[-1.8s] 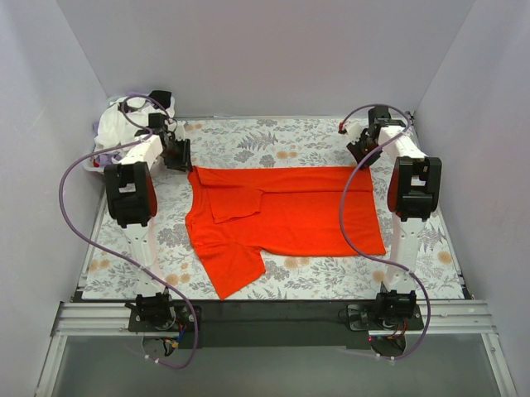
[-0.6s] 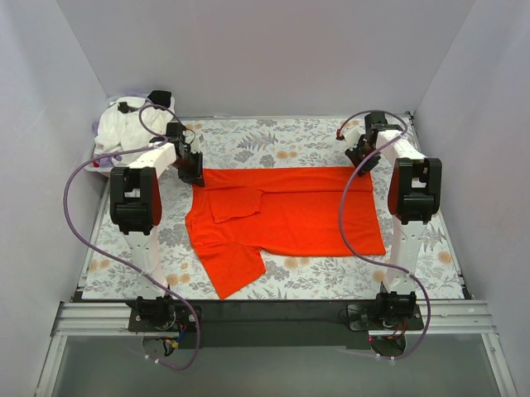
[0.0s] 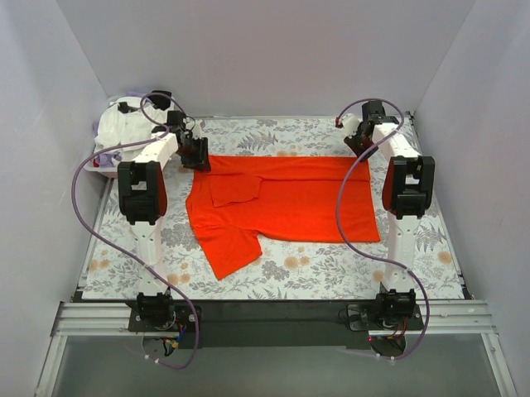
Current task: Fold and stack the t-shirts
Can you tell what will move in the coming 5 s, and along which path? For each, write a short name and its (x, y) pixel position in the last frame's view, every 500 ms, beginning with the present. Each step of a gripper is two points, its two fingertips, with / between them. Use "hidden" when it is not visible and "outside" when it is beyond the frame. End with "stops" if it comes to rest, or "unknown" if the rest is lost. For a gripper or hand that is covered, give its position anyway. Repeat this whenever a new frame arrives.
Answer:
robot's left gripper: (209, 170)/(215, 165) (198, 183)/(213, 179) (205, 232)/(218, 231) (202, 234)/(216, 234) (205, 235)/(215, 237) (203, 245)/(212, 248) (204, 246)/(213, 249) (208, 239)/(216, 242) (204, 252)/(213, 254) (207, 254)/(212, 255) (209, 259)/(209, 259)
robot's right gripper: (361, 159)/(365, 155) (363, 170)/(378, 149) (368, 247)/(372, 236) (371, 242)/(374, 235) (373, 238)/(373, 238) stops

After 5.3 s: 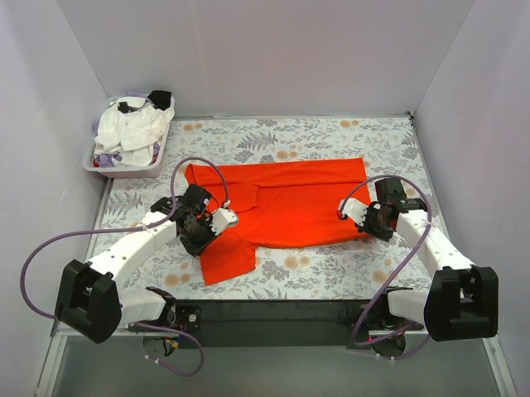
red-orange t-shirt: (276, 210) (279, 202) (280, 195) stops
robot's left gripper: (206, 260)/(206, 260) (203, 229)/(203, 229) (209, 203)/(209, 203) (208, 197)/(208, 197) (209, 198)/(209, 198) (211, 193)/(211, 193) (215, 194)/(215, 194) (192, 193)/(201, 190) (189, 208)/(198, 203) (191, 215)/(200, 210) (192, 218)/(201, 212)
robot's right gripper: (377, 233)/(377, 233) (377, 215)/(377, 215) (373, 197)/(373, 197) (369, 190)/(369, 190) (368, 189)/(368, 189) (368, 190)/(368, 190) (368, 191)/(368, 191) (375, 196)/(385, 184) (368, 202)/(377, 200) (367, 209)/(374, 208) (370, 211)/(376, 210)

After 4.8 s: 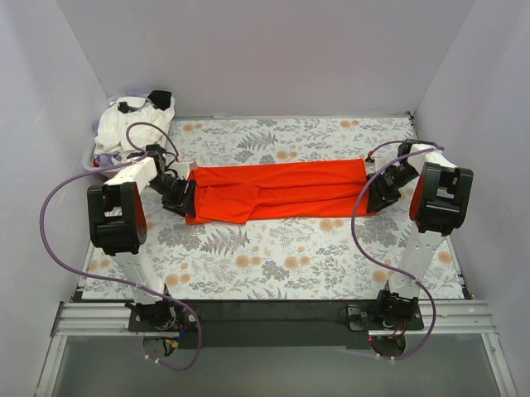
robot's left gripper: (192, 218)/(201, 212) (193, 218)/(202, 213) (195, 218)/(204, 213) (200, 211)/(200, 211) (197, 213)/(197, 213) (197, 206)/(203, 202) (204, 212)/(211, 206) (205, 214)/(211, 208) (206, 213)/(212, 207) (207, 213)/(211, 209) (209, 208)/(209, 207)
robot's right gripper: (368, 212)/(374, 211) (371, 208)/(378, 208) (371, 208)/(375, 208) (375, 211)/(375, 211) (381, 212)/(381, 212) (369, 190)/(377, 186) (285, 194)/(292, 189) (248, 212)/(255, 208) (240, 226)/(247, 224) (240, 225)/(242, 224) (242, 222)/(242, 222)

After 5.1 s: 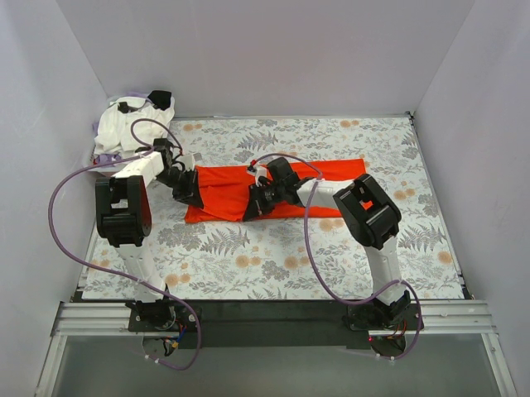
robot's left gripper: (209, 205)/(209, 205) (209, 204)/(209, 204) (210, 206)/(210, 206) (210, 207)/(210, 207) (211, 186)/(211, 186) (215, 173)/(215, 173) (216, 166)/(216, 166) (216, 180)/(216, 180) (212, 190)/(214, 188) (217, 194)/(221, 191) (222, 208)/(225, 206)
robot's right gripper: (243, 218)/(243, 218) (240, 216)/(246, 216) (238, 221)/(246, 221) (242, 221)/(242, 221) (242, 201)/(242, 201) (247, 188)/(247, 188) (247, 183)/(247, 183) (250, 191)/(250, 191) (252, 195)/(255, 196) (291, 172)/(297, 169) (325, 183)/(328, 180)

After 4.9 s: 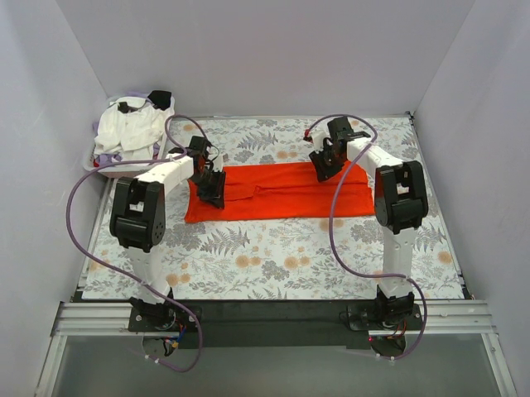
red-orange t-shirt: (279, 191) (286, 190) (271, 204) (269, 207) (265, 219) (262, 218) (263, 217) (266, 209) (270, 191) (264, 185) (264, 185)
robot's left gripper: (226, 207)/(229, 205) (224, 183)/(227, 182) (230, 155)/(237, 152) (232, 168)/(238, 164) (241, 171)/(246, 168) (250, 166)/(253, 164) (243, 175)/(248, 173) (244, 184)/(248, 182) (246, 162)/(250, 160) (241, 160)/(254, 153) (228, 138)/(246, 139)
robot's right gripper: (319, 180)/(323, 176) (327, 201)/(329, 200) (310, 222)/(311, 219) (302, 245)/(303, 243) (290, 273)/(290, 270) (289, 186)/(290, 184) (280, 178)/(281, 177) (283, 182)/(283, 182) (288, 160)/(288, 159) (285, 155)/(294, 147) (282, 135)/(297, 107)

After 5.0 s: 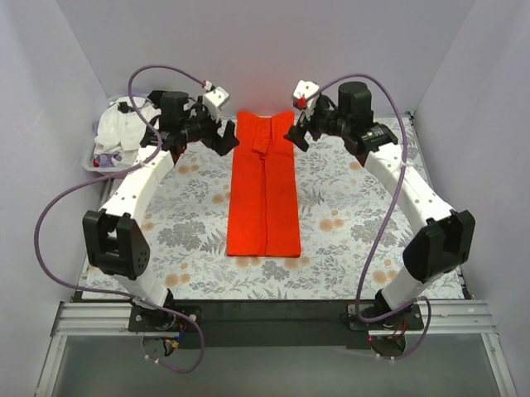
red-orange t-shirt: (264, 185) (264, 185) (264, 185) (264, 185) (264, 196) (263, 183) (264, 172) (264, 167) stops
robot's left gripper: (228, 139)/(246, 139) (228, 250)/(234, 260) (232, 253)/(237, 265) (238, 261)/(239, 263) (235, 273)/(235, 273) (240, 231)/(240, 231) (243, 185)/(243, 185) (244, 173)/(244, 173) (243, 170)/(245, 172) (234, 170)/(241, 176) (235, 208)/(240, 213)
robot's right gripper: (282, 136)/(296, 108) (287, 259)/(283, 240) (288, 263)/(285, 249) (282, 255)/(282, 254) (284, 268)/(284, 268) (279, 227)/(279, 227) (278, 181)/(278, 181) (277, 169)/(277, 169) (277, 169)/(277, 165) (283, 166)/(284, 156) (281, 214)/(280, 206)

